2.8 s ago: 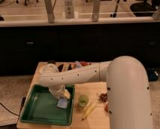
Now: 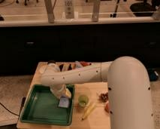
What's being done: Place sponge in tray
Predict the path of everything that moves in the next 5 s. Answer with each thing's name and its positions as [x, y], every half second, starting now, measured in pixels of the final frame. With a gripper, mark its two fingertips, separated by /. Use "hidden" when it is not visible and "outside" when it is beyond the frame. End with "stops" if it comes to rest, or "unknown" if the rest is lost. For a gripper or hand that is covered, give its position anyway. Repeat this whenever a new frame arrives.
blue sponge: [64, 100] [64, 100] [64, 100] [63, 100] [60, 101] stops
robot's right gripper: [67, 99]/[60, 99] [66, 99]/[61, 99] [65, 99]/[62, 99] [69, 99]/[57, 99] [69, 98]/[52, 100] [68, 98]/[50, 99] [68, 97]/[50, 98] [68, 95]/[50, 96] stops

